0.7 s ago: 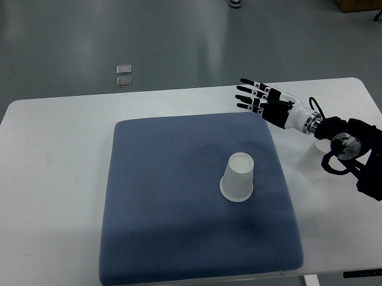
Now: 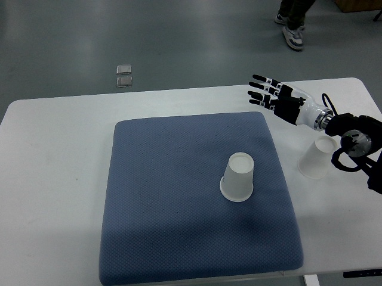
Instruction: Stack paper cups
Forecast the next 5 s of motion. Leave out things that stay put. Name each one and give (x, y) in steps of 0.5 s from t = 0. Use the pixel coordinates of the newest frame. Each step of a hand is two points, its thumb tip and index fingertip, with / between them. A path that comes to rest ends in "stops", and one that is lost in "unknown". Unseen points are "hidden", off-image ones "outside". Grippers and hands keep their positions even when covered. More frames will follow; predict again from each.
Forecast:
white paper cup: (317, 158) (317, 158) (317, 158) (316, 158) (317, 162) (313, 160) (310, 157) (310, 157) (310, 157) (305, 138) (278, 114)
five-fingered robot hand: (248, 93)/(252, 76) (278, 99)/(278, 73) (307, 105)/(303, 69) (328, 143)/(308, 107) (333, 149)/(309, 112) (332, 158)/(304, 122) (326, 168)/(298, 133) (319, 166)/(295, 137) (315, 163)/(297, 142) (310, 142)/(295, 125) (287, 116)/(268, 99)

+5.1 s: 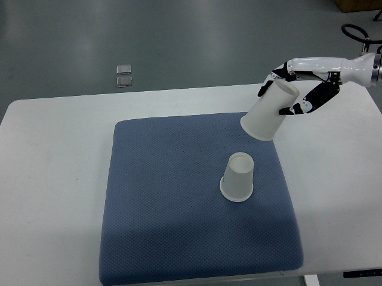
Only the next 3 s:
white paper cup: (269, 111) (256, 128) (251, 141) (250, 151) (244, 163) (238, 175) (238, 175)
five-fingered robot hand: (279, 112)/(258, 94) (266, 131)/(244, 114) (262, 144)/(239, 129) (261, 155)/(236, 138) (261, 157)/(231, 128) (262, 148)/(231, 105) (258, 126)/(249, 88)

